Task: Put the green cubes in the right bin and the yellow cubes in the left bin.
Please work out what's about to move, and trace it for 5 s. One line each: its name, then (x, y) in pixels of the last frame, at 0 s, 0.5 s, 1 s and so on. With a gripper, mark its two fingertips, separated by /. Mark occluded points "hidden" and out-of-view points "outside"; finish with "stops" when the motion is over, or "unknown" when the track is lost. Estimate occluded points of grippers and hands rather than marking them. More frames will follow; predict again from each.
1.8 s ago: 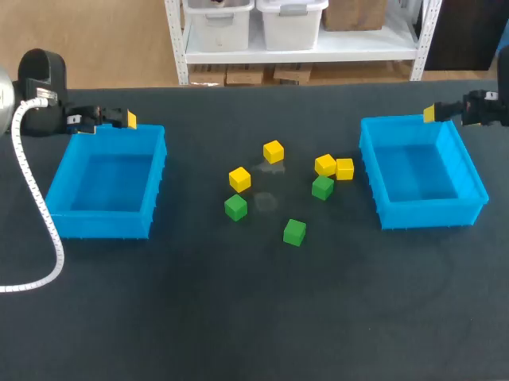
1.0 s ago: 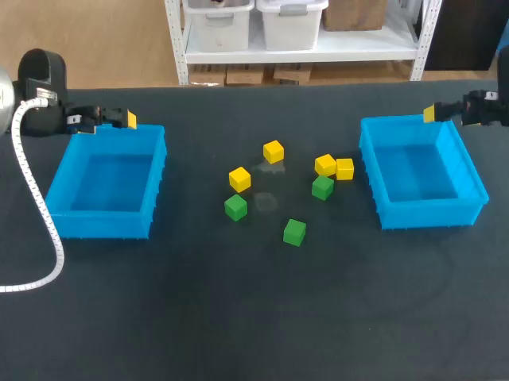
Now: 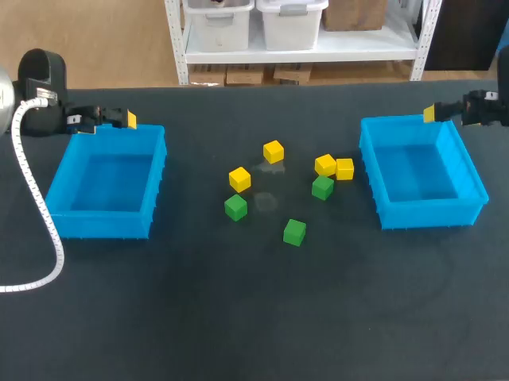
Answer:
green cube: (294, 233) (294, 233) (294, 233) (294, 233) (294, 233) (294, 233) (294, 233) (295, 233) (295, 229) (323, 161) (382, 133)
robot's right gripper: (428, 118)/(463, 120) (403, 98)/(440, 95) (333, 119)/(368, 103) (293, 150)/(324, 131) (282, 198)/(311, 175) (283, 234)/(308, 205) (280, 238)/(305, 209) (290, 242)/(313, 212) (289, 242)/(299, 228) (306, 174)/(318, 164) (376, 132)/(392, 126)

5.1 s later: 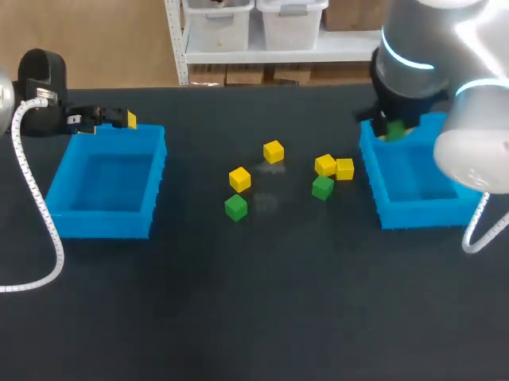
green cube: (394, 130) (414, 169) hidden hidden hidden hidden hidden hidden hidden (420, 178) (421, 178)
green cube: (322, 187) (322, 187) (322, 187) (322, 187) (322, 187) (322, 187) (322, 187) (323, 188) (324, 158) (372, 129) (408, 139)
robot's right gripper: (384, 135)/(401, 131) (410, 146)/(434, 143) (342, 145)/(387, 127) (305, 177)/(342, 152) (304, 191)/(339, 167) (303, 199)/(338, 177) (304, 197)/(339, 176) (311, 197)/(336, 181) (314, 180)/(326, 172) (366, 118)/(382, 111) (409, 143)/(427, 140)

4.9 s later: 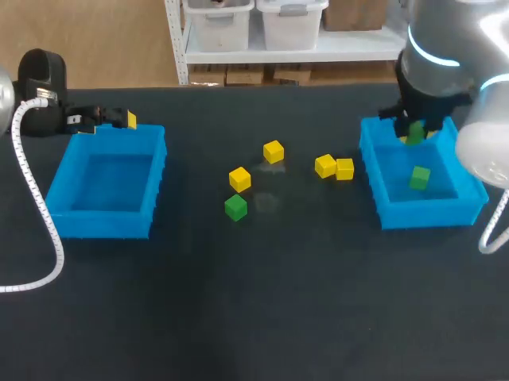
green cube: (414, 133) (385, 161) (384, 162) hidden hidden hidden hidden hidden hidden hidden (384, 162)
green cube: (235, 207) (235, 207) (235, 207) (235, 207) (235, 207) (235, 207) (237, 205) (266, 167) (316, 152) (371, 145) (409, 147)
robot's right gripper: (407, 138)/(425, 135) (375, 134)/(414, 124) (292, 151)/(329, 125) (242, 185)/(277, 161) (225, 198)/(262, 177) (219, 217)/(255, 194) (228, 214)/(244, 203) (249, 170)/(263, 164) (339, 128)/(356, 127) (395, 133)/(411, 136) (401, 135)/(425, 140)

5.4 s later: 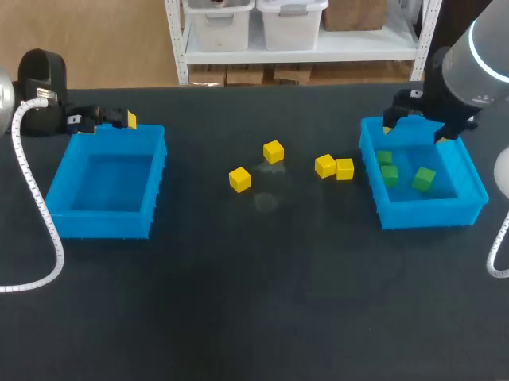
yellow cube: (239, 179) (239, 179) (239, 179) (239, 179) (239, 179) (239, 179) (239, 179) (239, 179) (239, 179) (228, 161) (216, 143)
robot's left gripper: (94, 130)/(132, 125) (94, 130)/(132, 125) (94, 130)/(132, 125) (136, 125)/(174, 135) (177, 115)/(211, 138) (201, 139)/(233, 160) (205, 154)/(234, 178) (216, 159)/(244, 182) (221, 164)/(249, 188) (229, 170)/(251, 188) (226, 162)/(236, 170)

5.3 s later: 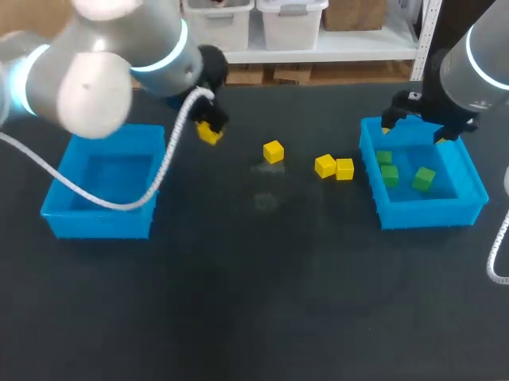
yellow cube: (209, 132) (126, 124) (92, 171) (86, 183) stops
yellow cube: (274, 152) (274, 152) (274, 152) (274, 152) (274, 152) (274, 152) (274, 152) (274, 152) (265, 135) (254, 114) (191, 93)
robot's left gripper: (203, 125)/(216, 131) (118, 109)/(133, 114) (75, 134)/(103, 141) (127, 112)/(163, 135) (198, 118)/(224, 145) (236, 122)/(258, 149) (258, 126)/(278, 151) (262, 134)/(281, 160) (266, 148)/(279, 164) (256, 121)/(264, 128) (184, 87)/(196, 92)

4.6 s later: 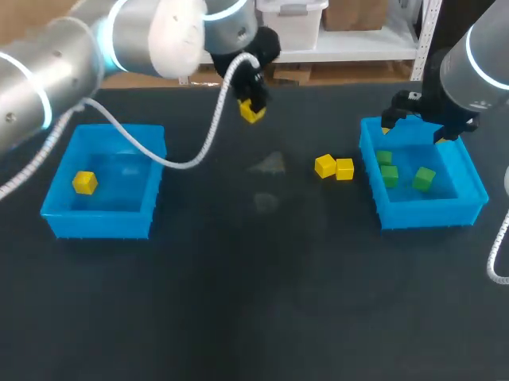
yellow cube: (251, 110) (175, 97) (116, 137) (102, 181) (103, 188) (105, 194) stops
robot's left gripper: (248, 110)/(257, 117) (165, 88)/(178, 93) (102, 135)/(117, 138) (87, 153)/(116, 162) (145, 108)/(177, 130) (216, 112)/(236, 138) (266, 135)/(277, 164) (280, 144)/(291, 172) (297, 146)/(310, 175) (308, 148)/(322, 176) (317, 151)/(331, 179)

